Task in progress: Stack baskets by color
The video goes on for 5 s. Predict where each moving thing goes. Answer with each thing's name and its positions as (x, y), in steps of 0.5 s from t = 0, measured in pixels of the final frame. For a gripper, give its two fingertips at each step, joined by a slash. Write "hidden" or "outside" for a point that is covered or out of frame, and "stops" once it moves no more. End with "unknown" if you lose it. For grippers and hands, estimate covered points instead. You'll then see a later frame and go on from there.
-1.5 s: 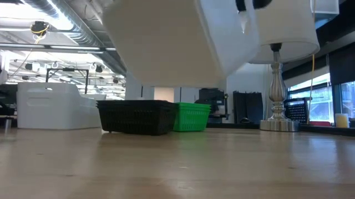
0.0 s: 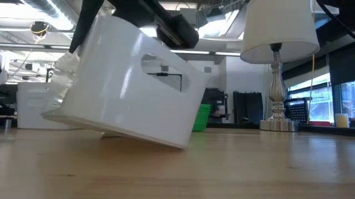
white plastic basket with handles: (125, 83) (124, 92) (122, 102) (122, 104) (122, 104) (122, 104) (123, 104) (121, 104) (117, 100) (93, 54) (99, 30)
left gripper: outside outside outside outside (47, 28)/(67, 32) (25, 73)/(45, 76) (33, 71)/(52, 72) (38, 85)/(57, 82) (38, 126)/(57, 118) (53, 70)/(61, 69) (51, 38)/(58, 37)

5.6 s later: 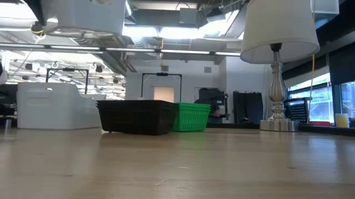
white plastic basket with handles: (83, 11) (92, 28) (77, 59) (63, 67) (62, 62) (55, 61) (52, 65) (55, 57) (70, 49) (74, 45) (43, 57)
white plastic basket with handles: (60, 106) (60, 106) (59, 106) (52, 105) (49, 105) (47, 105) (46, 104) (45, 104) (44, 103) stops
left gripper: (44, 25)/(49, 24) (60, 34)/(64, 33) (43, 55)/(47, 54) (30, 57)/(36, 59) (35, 54)/(40, 56) (36, 56)/(40, 58) (40, 59)/(42, 61) (37, 55)/(40, 57) (44, 53)/(47, 53) (44, 52)/(48, 53) (26, 59)/(28, 60)

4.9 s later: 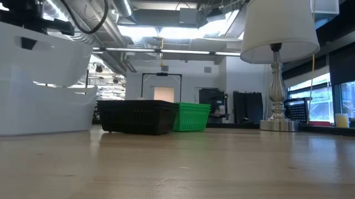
white plastic basket with handles: (43, 55) (45, 65) (51, 65) (45, 58) (40, 54) (35, 65) (32, 74) (31, 76) (38, 77) (43, 80) (43, 84)
white plastic basket with handles: (42, 103) (42, 103) (42, 103) (43, 103) (41, 103) (37, 100) (32, 99) (32, 100) (37, 100) (40, 100) (41, 100)
left gripper: (24, 59)/(27, 60) (32, 60)/(34, 61) (33, 59)/(35, 61) (28, 59)/(30, 61) (12, 54)/(14, 56) (2, 64)/(5, 65) (0, 72)/(3, 73) (5, 74)/(8, 75) (15, 71)/(19, 72) (19, 58)/(27, 59) (13, 45)/(29, 48)

